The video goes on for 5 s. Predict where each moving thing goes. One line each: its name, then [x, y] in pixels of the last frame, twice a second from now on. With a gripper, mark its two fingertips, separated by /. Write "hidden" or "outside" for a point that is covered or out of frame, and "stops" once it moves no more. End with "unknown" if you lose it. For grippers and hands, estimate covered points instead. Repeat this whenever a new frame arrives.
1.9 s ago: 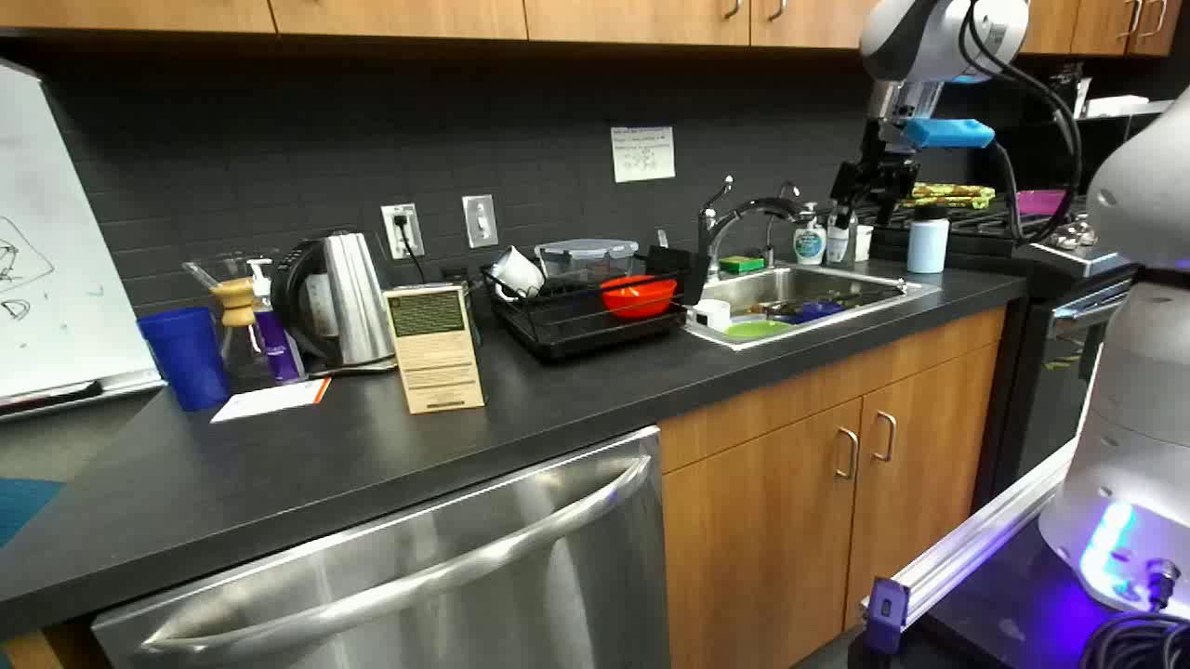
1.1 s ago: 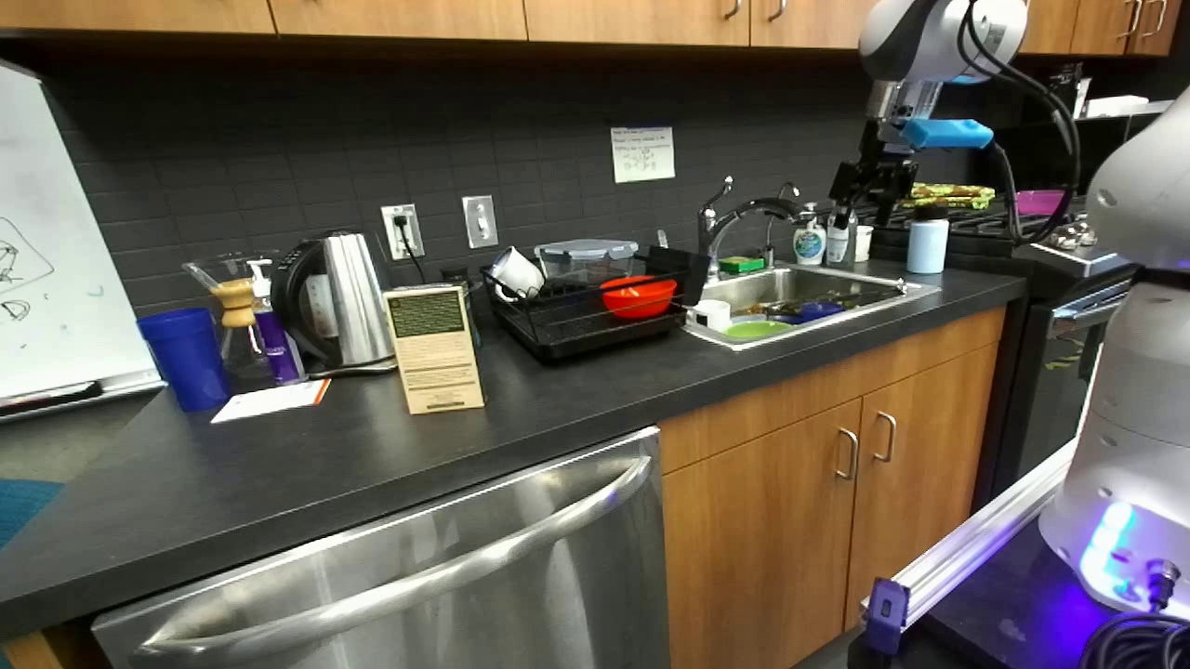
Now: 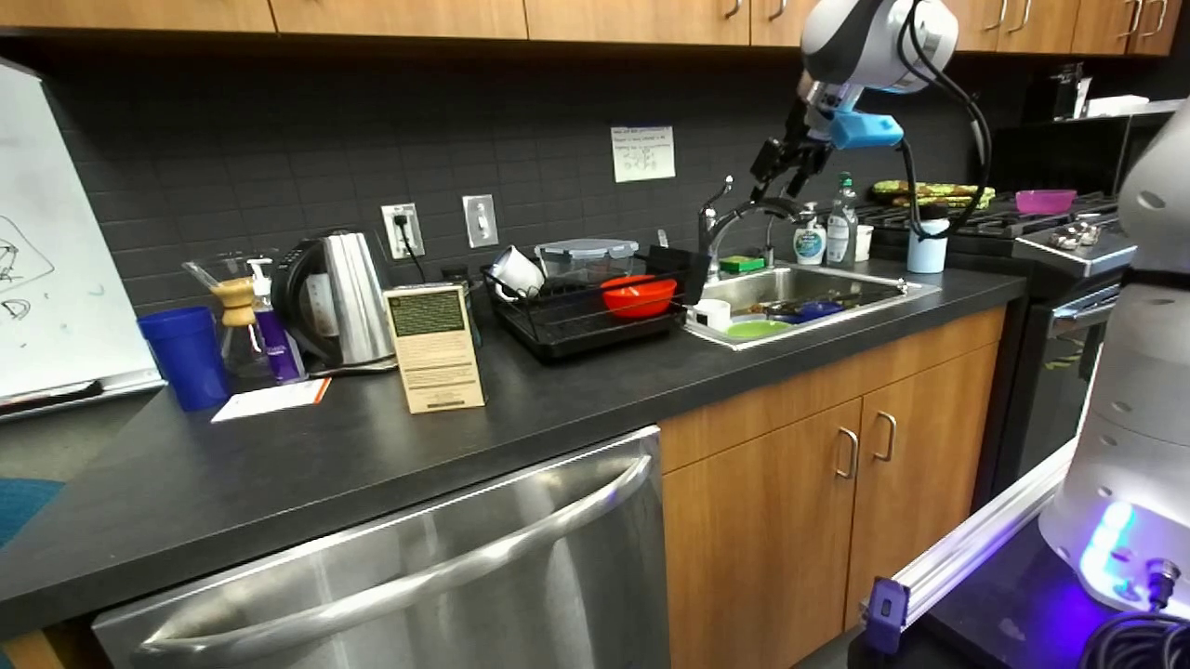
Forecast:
gripper: [790, 196]/[757, 201] [762, 163]/[735, 168] [758, 171]/[745, 175] [755, 205]/[744, 208] [755, 224]/[729, 227] [745, 215]/[713, 212] [741, 238]/[708, 234] [740, 244]/[706, 241] [737, 253]/[704, 250] [728, 252]/[695, 250] [729, 257]/[696, 256]

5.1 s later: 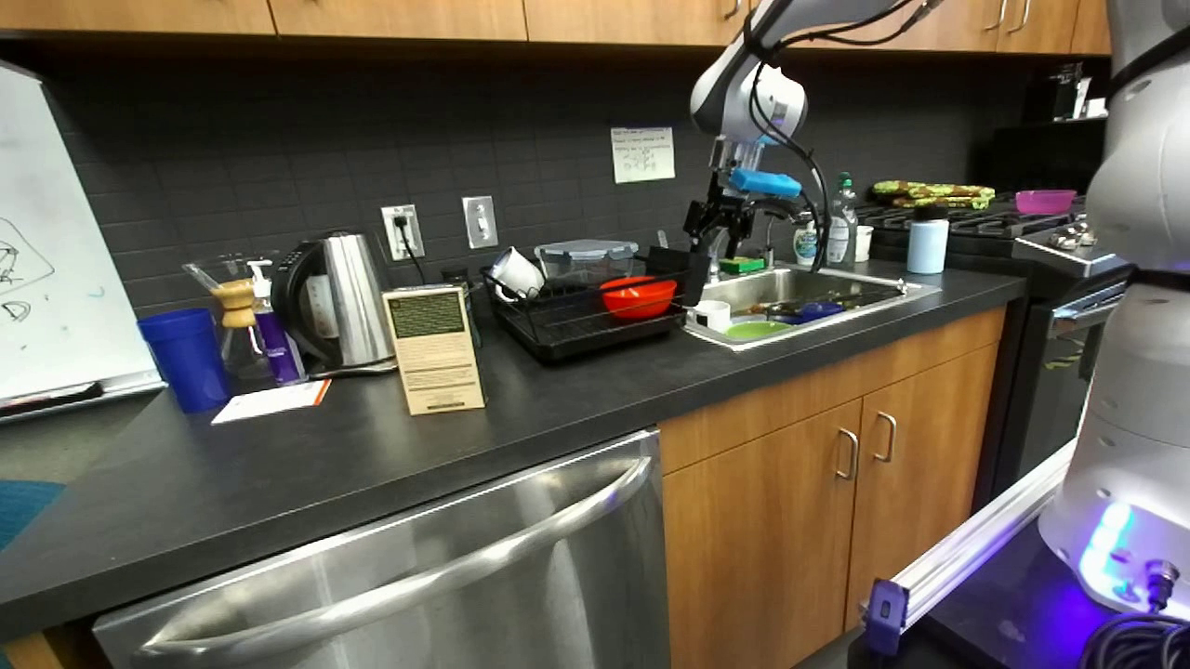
gripper: [728, 257]/[696, 256] [728, 272]/[696, 273] [723, 281]/[696, 283] [704, 282]/[695, 283] [698, 279]/[696, 279] [698, 279]/[696, 279] [698, 278]/[697, 278] [703, 274]/[701, 275] [702, 273]/[701, 274] [702, 273]/[701, 274] [705, 263]/[704, 264]

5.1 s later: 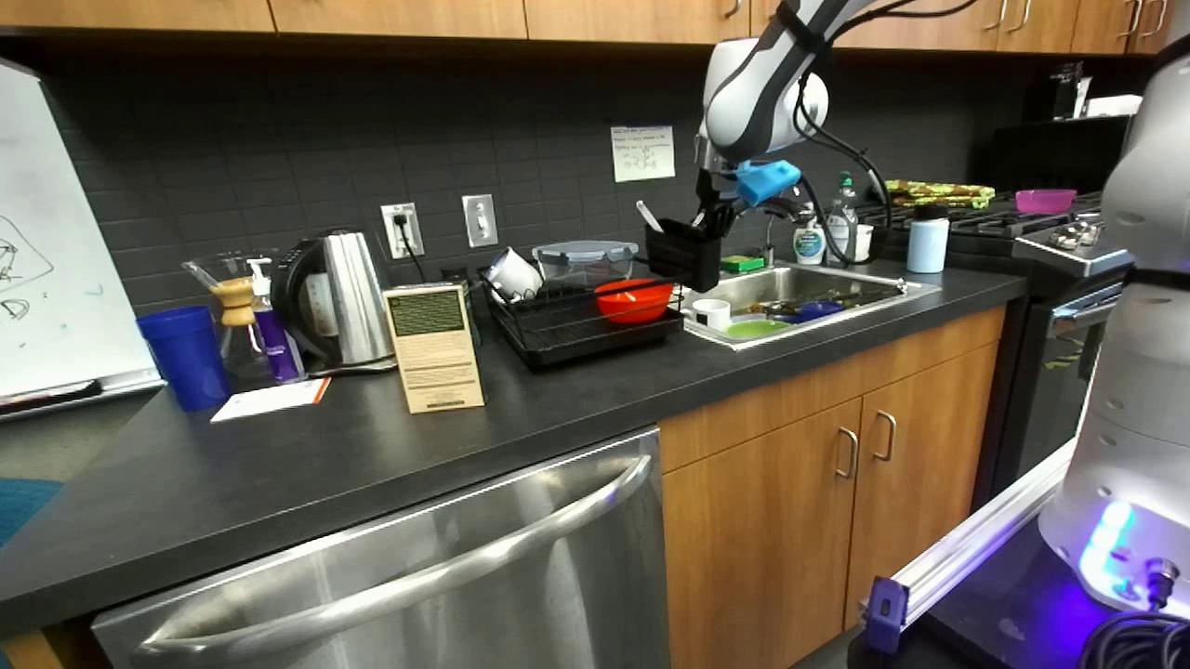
black cutlery holder with utensil: [682, 255] [693, 244] [692, 237] [693, 234] [694, 233] [690, 234] [683, 234] [668, 235] [647, 236] [626, 237] [606, 234]
gripper: [708, 261]/[706, 262] [719, 249]/[718, 250] [714, 233]/[713, 233] [711, 212]/[710, 213] [708, 206]/[707, 207] [700, 199]/[698, 200] [697, 198]/[696, 199] [680, 198]/[678, 198] [667, 199]/[666, 199] [638, 197]/[636, 197] [619, 199]/[617, 199]

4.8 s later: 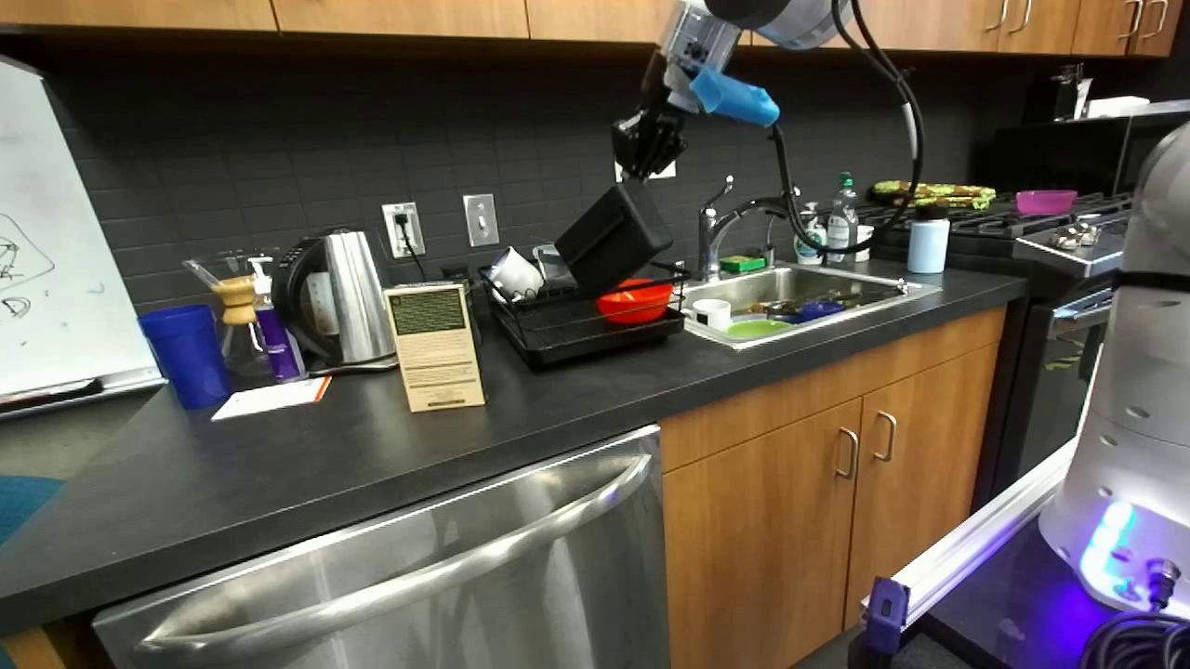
black cutlery holder with utensil: [614, 238] [594, 227] [572, 208] [554, 222] [556, 232] [557, 241] [554, 256] [541, 255] [539, 262] stops
gripper: [625, 200]/[623, 200] [609, 186]/[607, 186] [591, 170]/[589, 169] [574, 186]/[571, 186] [568, 187]/[566, 186] [579, 199]/[576, 199] [575, 223]/[572, 223] [563, 222]/[560, 221] [560, 225]/[557, 225] [554, 229]/[552, 229] [548, 230]/[545, 230]

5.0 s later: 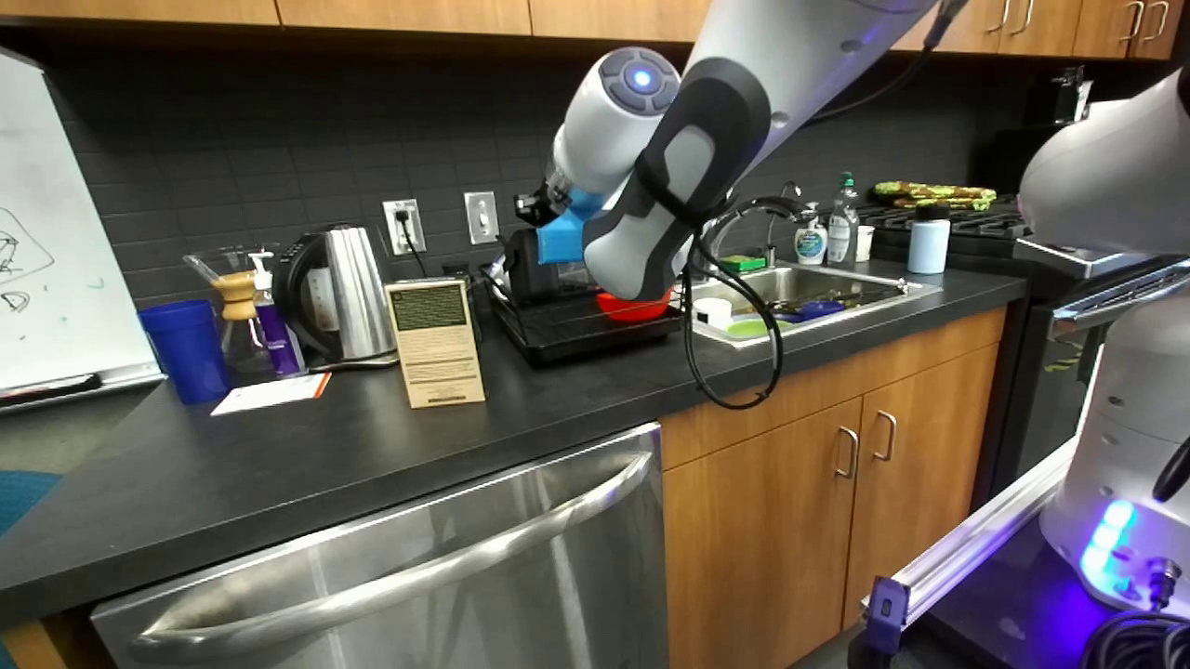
gripper: [548, 230]/[545, 230] [548, 222]/[546, 222] [564, 217]/[561, 217] [588, 214]/[585, 215] [608, 206]/[593, 209] [623, 194]/[588, 200] [627, 158]/[579, 168] [620, 150]/[573, 170] [622, 154]/[570, 176] [609, 165]/[551, 185] [594, 191]/[535, 199]

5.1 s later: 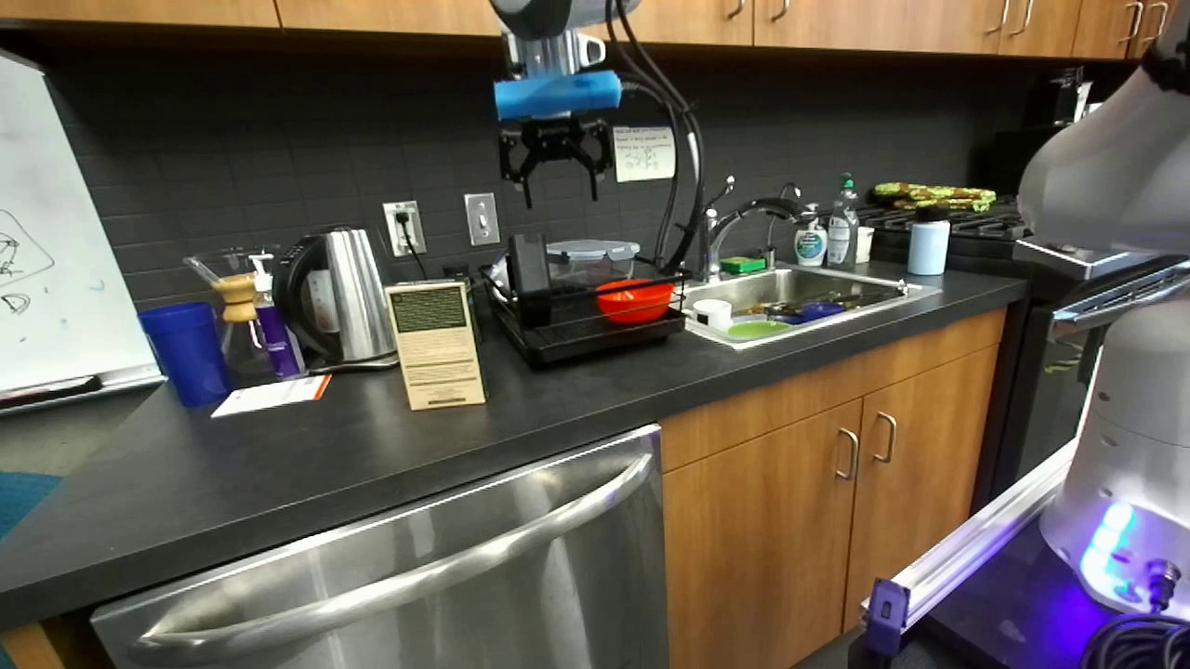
gripper: [592, 200]/[533, 207] [564, 232]/[506, 234] [552, 228]/[495, 230] [567, 204]/[513, 206] [595, 202]/[543, 207] [598, 209]/[545, 218] [598, 217]/[544, 225] [596, 225]/[541, 234] [591, 234]/[536, 243] [591, 244]/[536, 253] [590, 255]/[537, 264]

